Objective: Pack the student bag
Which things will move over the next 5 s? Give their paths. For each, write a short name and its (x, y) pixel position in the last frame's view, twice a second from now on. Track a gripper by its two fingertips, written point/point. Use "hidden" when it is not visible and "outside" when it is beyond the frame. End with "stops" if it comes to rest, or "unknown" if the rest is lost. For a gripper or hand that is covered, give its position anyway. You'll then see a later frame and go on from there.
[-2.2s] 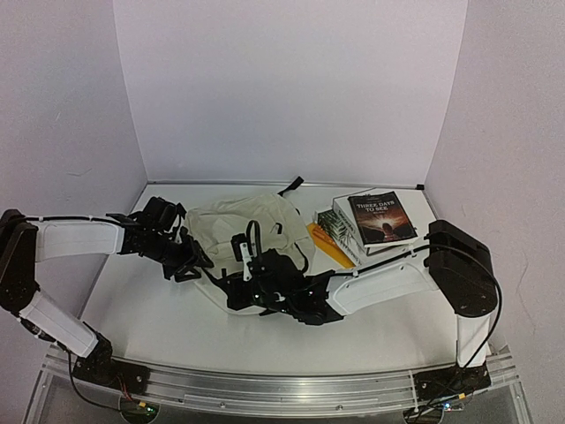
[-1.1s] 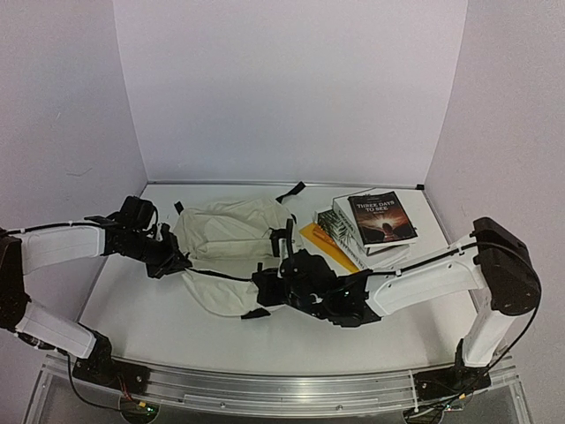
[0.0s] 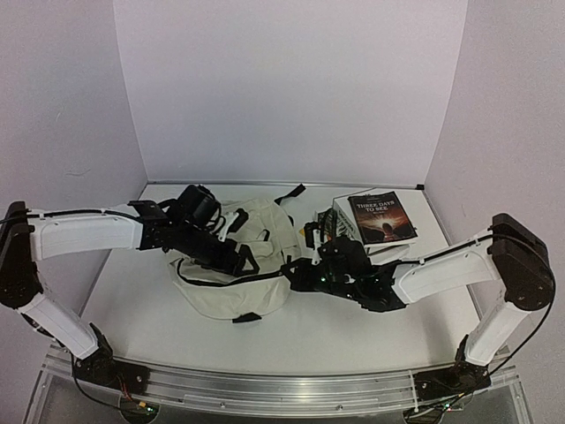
cream backpack: (233, 255) (235, 256) (236, 259) (235, 262) (234, 264) (233, 264) (233, 264) (232, 264) (226, 267) (223, 271) (218, 273)
left gripper: (259, 269)/(245, 275) (274, 282)/(267, 286) (270, 278)/(265, 282) (262, 281)/(258, 285) (264, 282)/(257, 286) (272, 270)/(265, 274) (274, 274)/(269, 278) (271, 266)/(267, 269) (253, 258)/(250, 261) (240, 237)/(237, 241) (234, 227)/(231, 230)
right gripper: (281, 269)/(282, 273) (282, 269)/(283, 274) (291, 264)/(293, 269) (289, 253)/(291, 258) (282, 256)/(284, 260) (280, 262)/(282, 267) (281, 263)/(283, 267) (289, 260)/(290, 264) (277, 249)/(279, 254) (277, 247)/(279, 251) (279, 239)/(281, 248)

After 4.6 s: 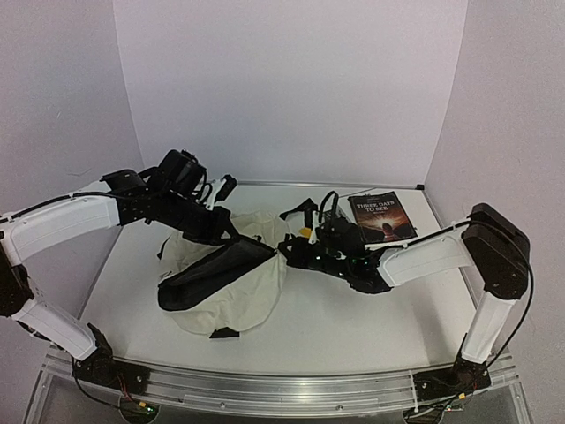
cream backpack: (222, 271) (217, 274) (216, 272) (220, 264) (228, 260) (234, 258) (237, 257) stops
left gripper: (240, 237)/(237, 240) (232, 223)/(228, 226) (230, 209)/(227, 213) (235, 199)/(232, 202) (224, 193)/(221, 197) (222, 193)/(213, 199) (227, 196)/(209, 207) (246, 215)/(220, 227) (241, 220)/(215, 232) stops
right gripper: (278, 246)/(280, 250) (279, 237)/(281, 247) (269, 244)/(272, 259) (256, 267)/(260, 282) (287, 256)/(289, 265) (300, 241)/(303, 251) (300, 225)/(307, 239) (310, 217)/(317, 232) (375, 223)/(387, 243) (409, 230)/(422, 249) (401, 226)/(410, 239)

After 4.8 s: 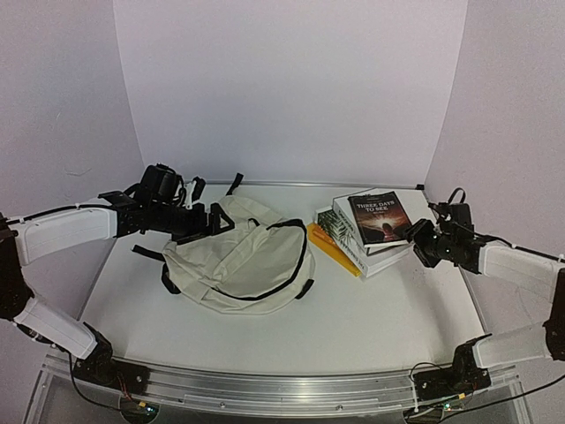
dark Three Days to See book: (381, 219) (366, 208) (351, 196) (336, 185) (307, 195) (290, 202) (287, 202) (281, 203) (276, 205) (269, 201) (267, 192)
left gripper: (235, 226)/(208, 236) (241, 214)/(217, 225) (246, 203)/(226, 214) (252, 192)/(235, 204) (252, 185)/(240, 197) (253, 182)/(244, 195) (258, 187)/(248, 198) (257, 192)/(249, 199) (253, 195)/(248, 199) (246, 193)/(242, 196) (243, 187)/(239, 190)
right gripper: (404, 234)/(415, 248) (395, 214)/(403, 225) (386, 193)/(390, 202) (377, 174)/(379, 180) (352, 178)/(353, 182) (335, 180)/(336, 184) (332, 179)/(333, 182) (330, 179)/(331, 182) (326, 181)/(327, 184) (321, 182)/(322, 195) (309, 185)/(310, 193)

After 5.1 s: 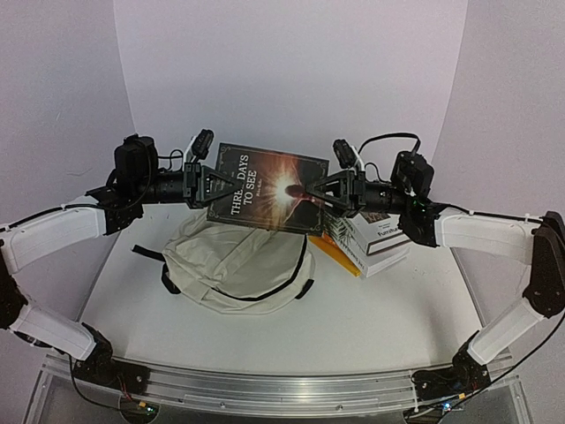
cream backpack: (239, 257) (239, 257) (239, 257) (239, 257) (239, 257) (239, 257) (239, 257) (240, 257) (250, 259) (260, 263) (260, 262)
dark Three Days to See book: (267, 189) (305, 184) (342, 180) (368, 179) (368, 181) (366, 183) (354, 193) (322, 224) (299, 249) (292, 248) (283, 250)
left gripper: (242, 185)/(238, 189) (261, 209)/(246, 215) (290, 233)/(272, 244) (316, 251)/(308, 268) (302, 257)/(294, 269) (294, 255)/(288, 263) (285, 239)/(279, 245) (270, 212)/(264, 218) (265, 199)/(259, 206) (267, 194)/(262, 202) (269, 193)/(264, 201)
right gripper: (305, 186)/(306, 191) (325, 184)/(329, 188) (349, 181)/(355, 185) (372, 180)/(377, 185) (372, 182)/(377, 187) (369, 184)/(375, 190) (360, 193)/(365, 198) (331, 221)/(337, 226) (308, 246)/(314, 250) (299, 246)/(306, 249) (286, 248)/(292, 252)

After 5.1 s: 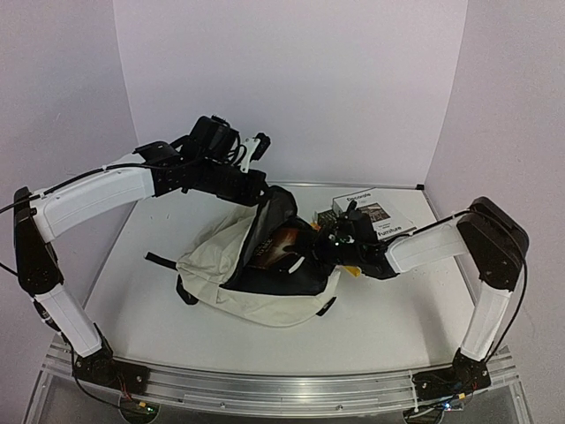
dark Three Days to See book: (282, 250) (267, 254) (271, 259) (272, 261) (272, 261) (272, 261) (272, 261) (273, 262) (275, 262) hidden hidden
white Decorate Furniture book: (373, 220) (373, 220) (373, 220) (373, 220) (373, 220) (370, 219) (368, 218) (358, 210) (342, 191) (320, 164) (305, 165)
left gripper: (269, 193)/(264, 201) (272, 190)/(267, 199) (239, 195)/(235, 202) (224, 203)/(221, 209) (220, 212)/(216, 217) (219, 219)/(215, 225) (219, 226)/(215, 232) (232, 207)/(216, 219) (249, 178)/(226, 197) (260, 154)/(245, 177) (262, 153)/(250, 175)
right gripper: (284, 248)/(290, 253) (265, 249)/(272, 254) (279, 221)/(284, 238) (339, 207)/(353, 229) (396, 204)/(416, 226) (401, 211)/(414, 227) (405, 219)/(412, 228) (400, 208)/(405, 216) (388, 185)/(393, 192) (373, 158)/(375, 163) (361, 155)/(363, 161)

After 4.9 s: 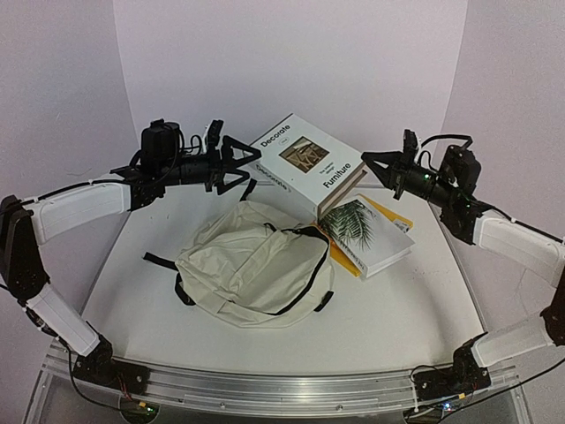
white Decorate Furniture book: (305, 165) (300, 163) (298, 166) (291, 164) (289, 161) (287, 160) (288, 159) (302, 164) (343, 154) (350, 158) (356, 162)
left gripper: (262, 154)/(250, 176) (262, 150)/(251, 172) (259, 153)/(248, 172) (253, 150)/(243, 170) (251, 146)/(242, 167) (249, 146)/(240, 167) (249, 149)/(243, 171) (260, 187)/(242, 200) (309, 259)/(291, 268) (309, 262)/(297, 273) (306, 263)/(299, 274)
right gripper: (361, 155)/(364, 161) (357, 155)/(359, 160) (356, 150)/(359, 168) (349, 165)/(350, 193) (326, 169)/(327, 198) (312, 165)/(320, 192) (311, 163)/(322, 191) (323, 167)/(336, 194) (359, 157)/(373, 180) (366, 161)/(378, 184) (372, 165)/(384, 187)

